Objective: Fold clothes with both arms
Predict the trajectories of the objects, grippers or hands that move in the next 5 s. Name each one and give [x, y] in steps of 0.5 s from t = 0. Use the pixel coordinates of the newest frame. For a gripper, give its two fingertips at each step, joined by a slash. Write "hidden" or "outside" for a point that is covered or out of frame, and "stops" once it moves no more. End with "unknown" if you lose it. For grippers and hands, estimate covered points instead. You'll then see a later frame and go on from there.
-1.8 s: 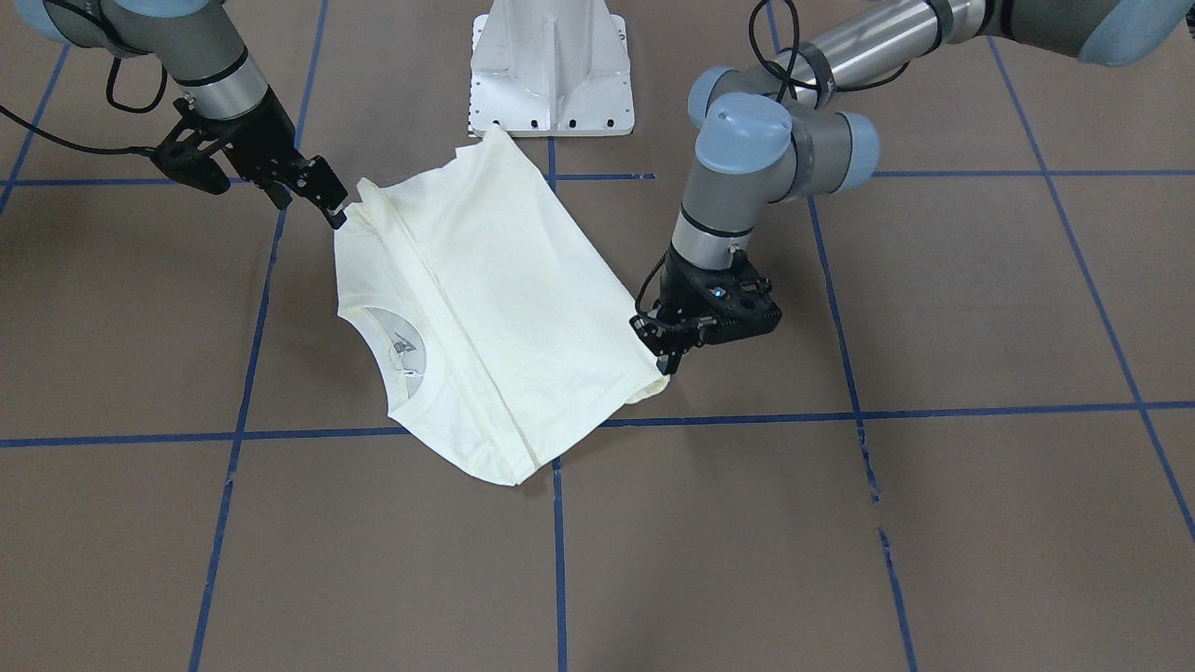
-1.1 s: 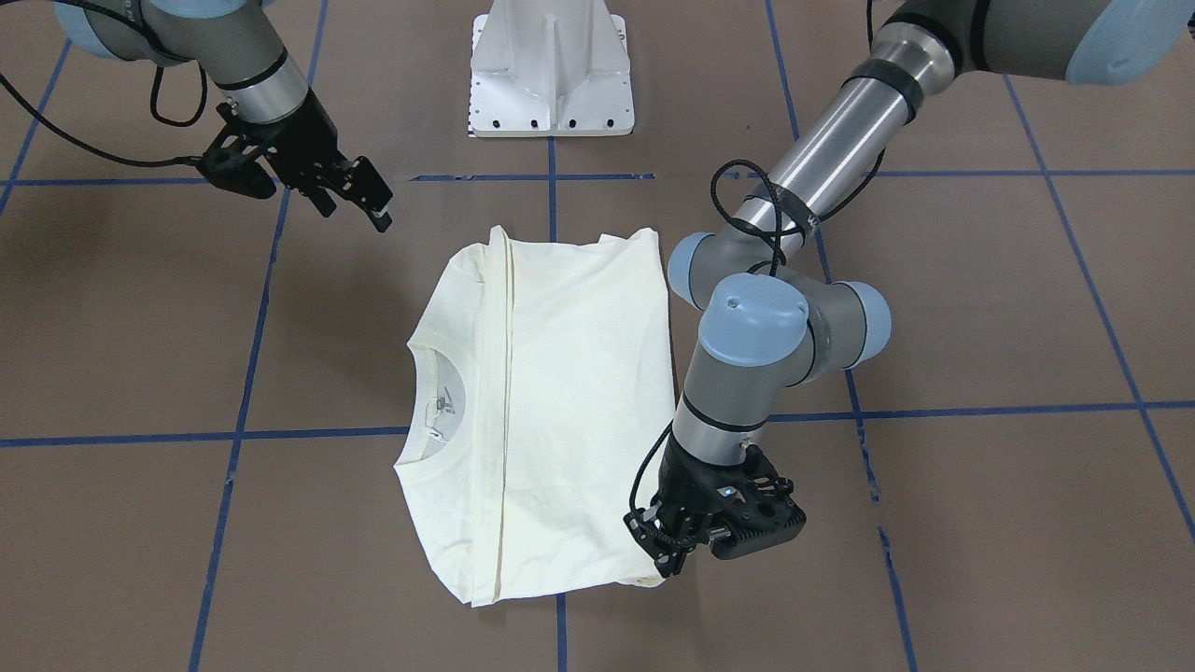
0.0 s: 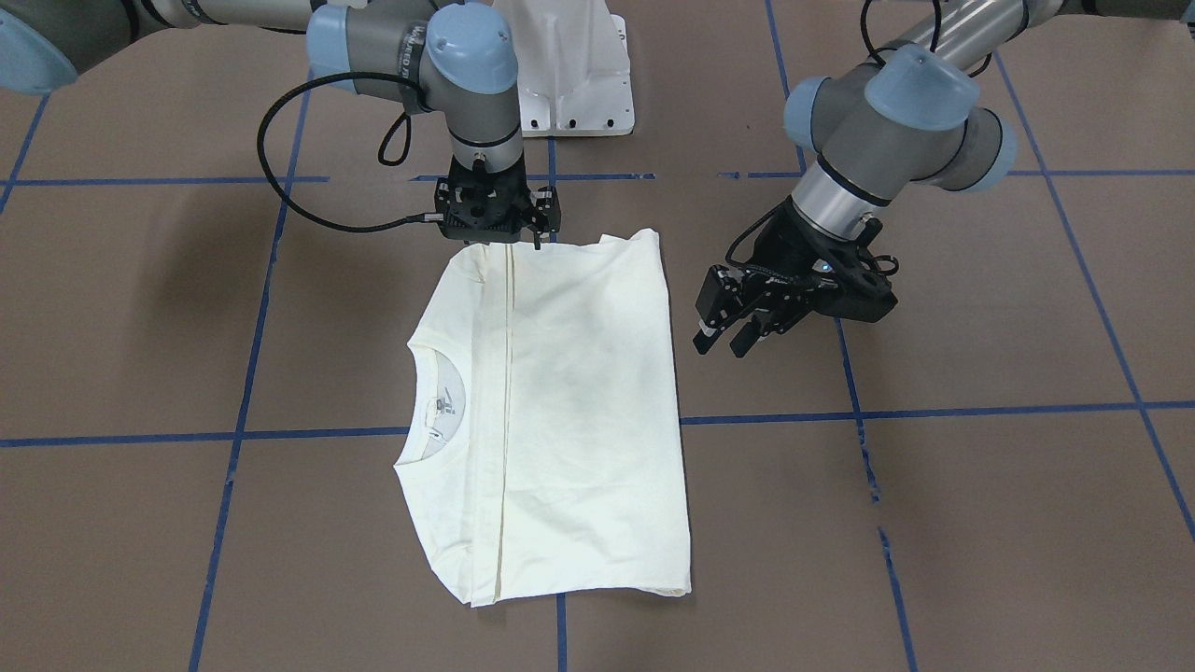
robot's left gripper: [733, 354]/[698, 350] [737, 350]/[702, 346] [738, 351]/[703, 347] [740, 349]/[704, 345] [740, 347]/[703, 343] [733, 340]/[697, 336] [725, 326]/[690, 322] [728, 303]/[693, 296] [725, 298]/[689, 290] stops
robot's right gripper: [534, 245]/[471, 241] [531, 261]/[469, 260] [523, 259]/[463, 259] [512, 260]/[451, 261] [466, 268]/[404, 270] [413, 264]/[347, 268] [451, 267]/[384, 262] [471, 280]/[419, 257] [473, 282]/[433, 252] [475, 276]/[440, 243] [476, 277]/[443, 246]

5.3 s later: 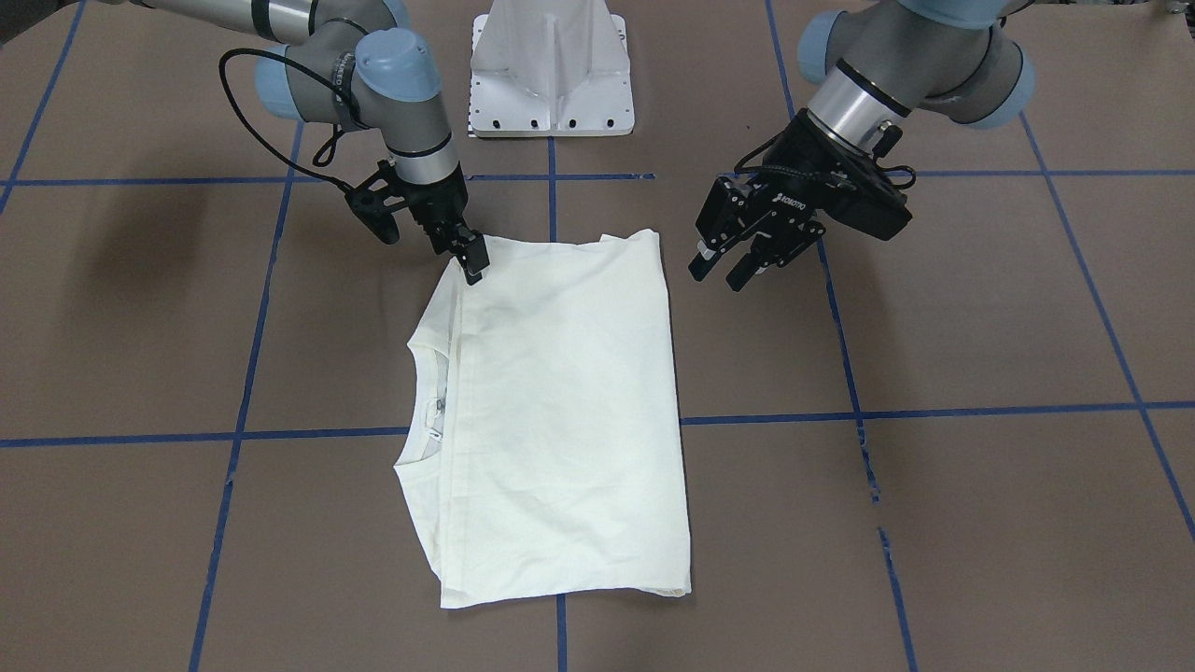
white T-shirt: [551, 422] [550, 418] [549, 414] [545, 405] [541, 398] [539, 398] [538, 398] [538, 399] [540, 385] [542, 369] [543, 351]
robot's left gripper: [730, 287]/[695, 276] [741, 271]/[707, 260] [742, 266]/[707, 255] [691, 238]/[661, 234] [665, 219]/[637, 226] [661, 217]/[633, 225] [657, 223]/[628, 232] [654, 227]/[629, 235] [643, 232]/[636, 235] [634, 224]/[633, 225] [628, 138]/[627, 138]
robot's right gripper: [474, 282]/[443, 253] [473, 277]/[452, 258] [469, 260]/[468, 259] [472, 231]/[471, 230] [464, 230]/[463, 229] [457, 234]/[456, 233] [450, 239]/[449, 238] [447, 242]/[446, 241] [446, 243]/[445, 242] [444, 243]/[443, 242] [444, 190]/[442, 189]

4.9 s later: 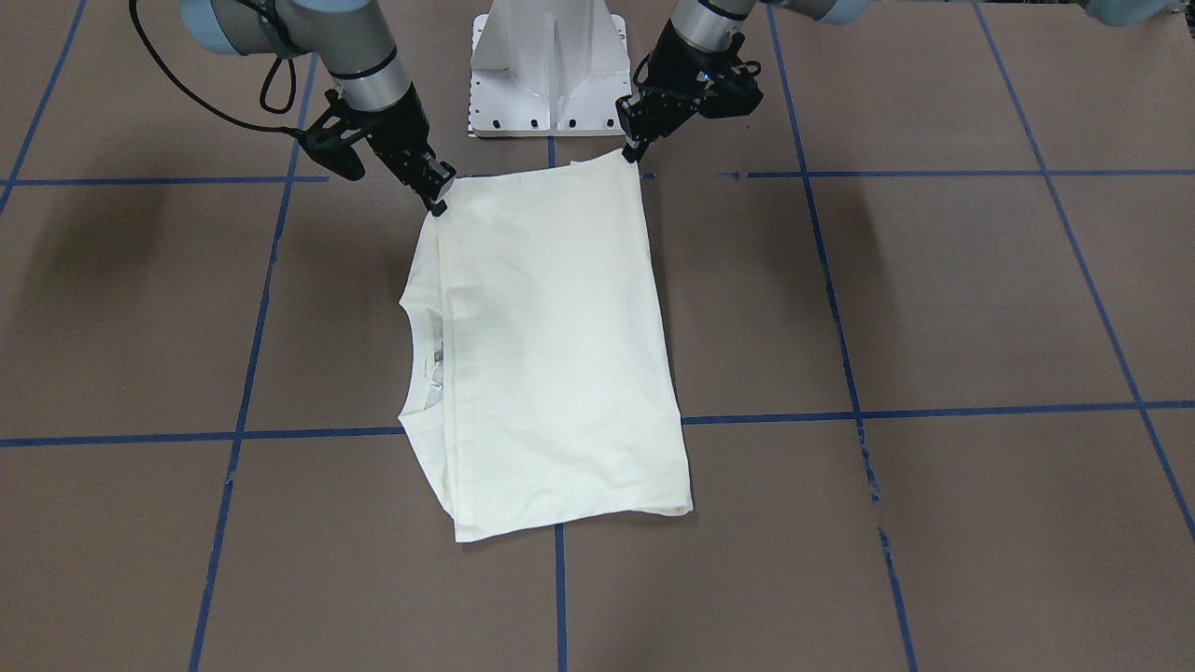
white T-shirt: [543, 355] [544, 328] [545, 301] [545, 275] [545, 309] [544, 337] [541, 347] [541, 348] [541, 348] [536, 340] [531, 335]
robot's left gripper: [631, 155]/[629, 155] [623, 89]/[621, 89] [623, 69]/[621, 69] [636, 152]/[634, 152] [655, 258]/[653, 259] [662, 363]/[660, 363] [682, 368]/[657, 369] [657, 327]/[656, 327] [632, 315]/[631, 315] [604, 270]/[604, 270] [589, 239]/[589, 239]
robot's right gripper: [441, 207]/[440, 206] [467, 110]/[466, 110] [453, 110]/[452, 109] [430, 202]/[429, 201] [435, 306]/[434, 305] [428, 364]/[426, 362] [426, 378]/[424, 377] stops

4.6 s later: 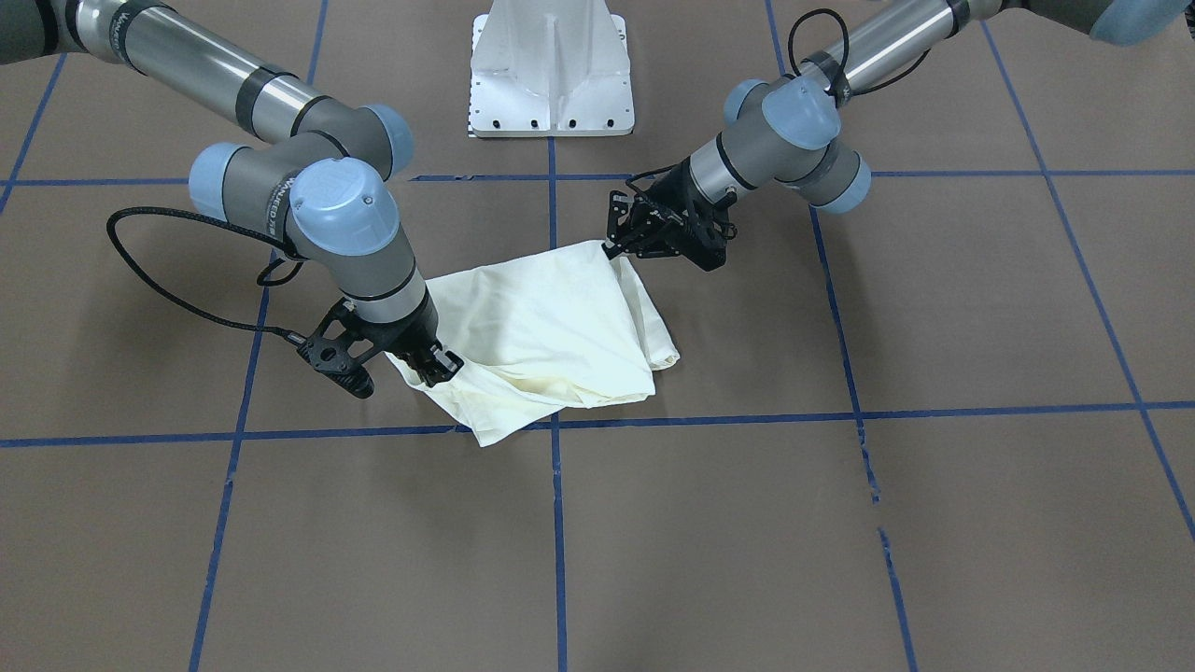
robot's left gripper: [600, 259]/[600, 259] [582, 227]/[582, 227] [559, 184]/[558, 184] [555, 162]/[555, 162] [570, 182]/[570, 182] [578, 218]/[577, 217] [576, 242]/[576, 241] [578, 245]/[578, 245] [581, 237]/[580, 237] [640, 213]/[640, 213] [783, 256]/[783, 256]
robot's right gripper: [433, 381]/[432, 380] [435, 381]/[433, 380] [438, 380]/[436, 378] [440, 397]/[408, 377] [392, 416]/[336, 382] [361, 410]/[304, 378] [349, 406]/[292, 374] [345, 401]/[288, 369] [324, 385]/[267, 356] [261, 346]/[199, 326] [139, 336]/[66, 326]

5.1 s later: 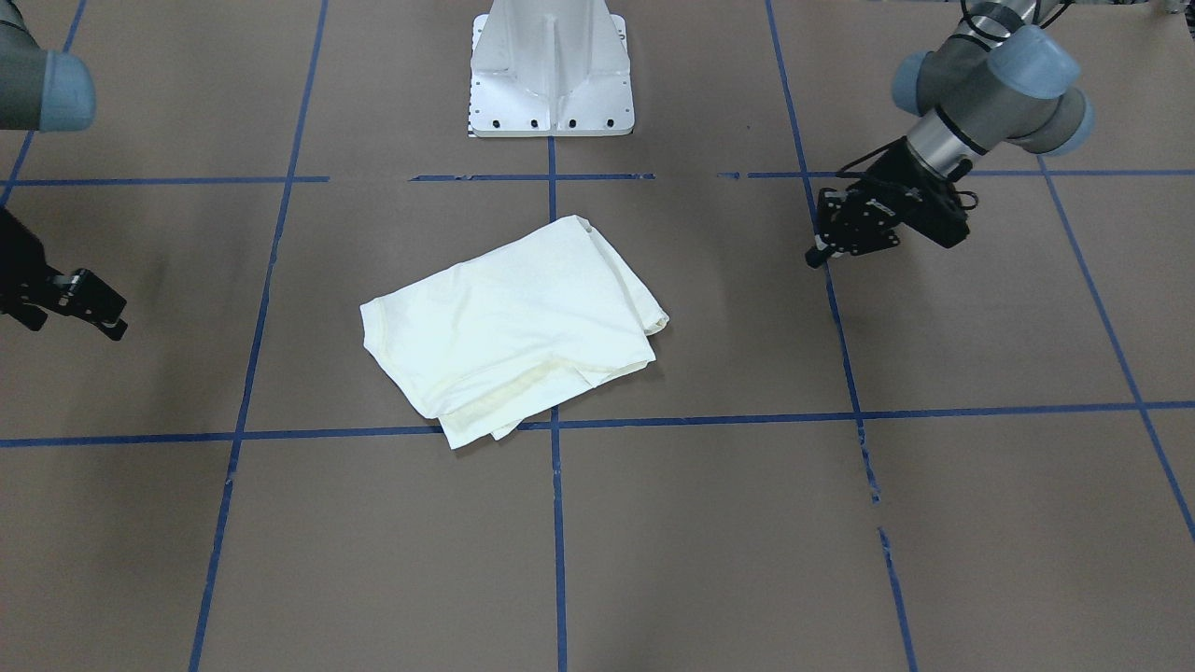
robot's left gripper: [804, 263]/[804, 263] [980, 306]/[978, 306] [1154, 292]/[1116, 281] outside/[1131, 233] outside/[1131, 229] outside/[1129, 232] outside/[1129, 233] outside/[1140, 229] outside/[1145, 239] stops
robot's right gripper: [123, 335]/[48, 326] [13, 316]/outside outside outside outside outside outside outside outside stops

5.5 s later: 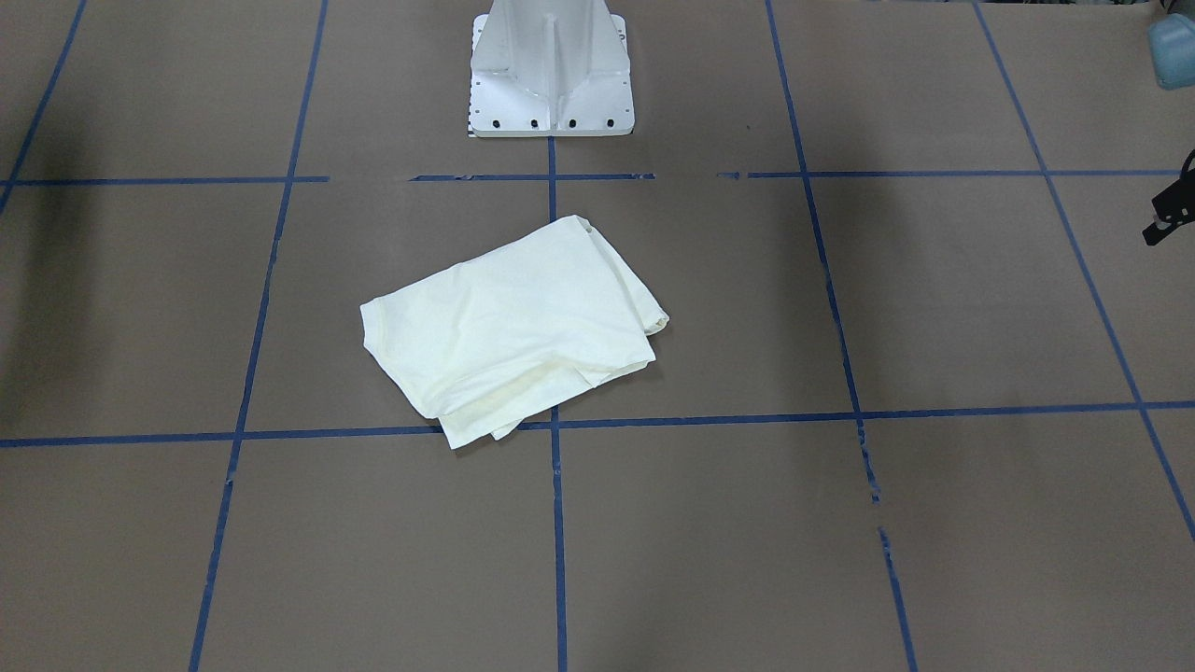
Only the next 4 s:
robot's left gripper: outside/[1150, 241] outside/[1161, 234] outside/[1167, 232] outside/[1167, 234] outside/[1168, 236] outside/[1168, 236] outside/[1168, 237] outside/[1175, 231] outside/[1179, 222]

